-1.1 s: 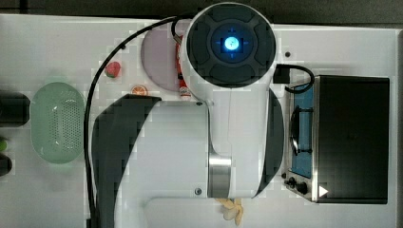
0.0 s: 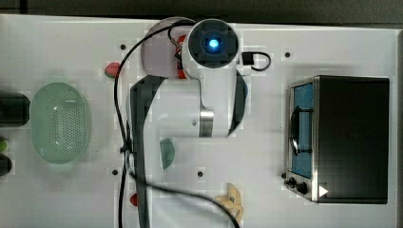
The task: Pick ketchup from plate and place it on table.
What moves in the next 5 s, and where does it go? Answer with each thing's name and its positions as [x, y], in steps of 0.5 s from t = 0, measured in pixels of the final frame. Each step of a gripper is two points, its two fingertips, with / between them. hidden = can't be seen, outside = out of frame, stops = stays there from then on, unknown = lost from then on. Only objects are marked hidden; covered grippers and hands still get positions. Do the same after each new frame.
red ketchup bottle: [184, 66] hidden hidden hidden hidden hidden hidden hidden [211, 84] hidden hidden
gripper: [216, 86]/[189, 65] [203, 79]/[176, 71] [201, 73]/[176, 68] [204, 65]/[179, 62] [203, 64]/[180, 61] [201, 64]/[184, 62] [210, 69]/[190, 67] [221, 66]/[195, 62] [224, 113]/[202, 108] [226, 139]/[207, 132] [229, 133]/[204, 124]

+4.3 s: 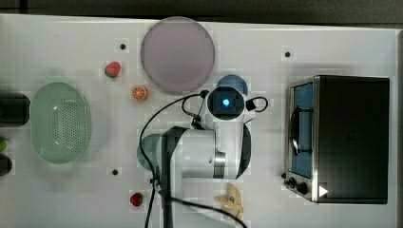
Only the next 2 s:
gripper: [226, 136]/[207, 130] [228, 136]/[204, 128] [230, 130]/[205, 119] [237, 132]/[213, 109] [250, 114]/[221, 82]

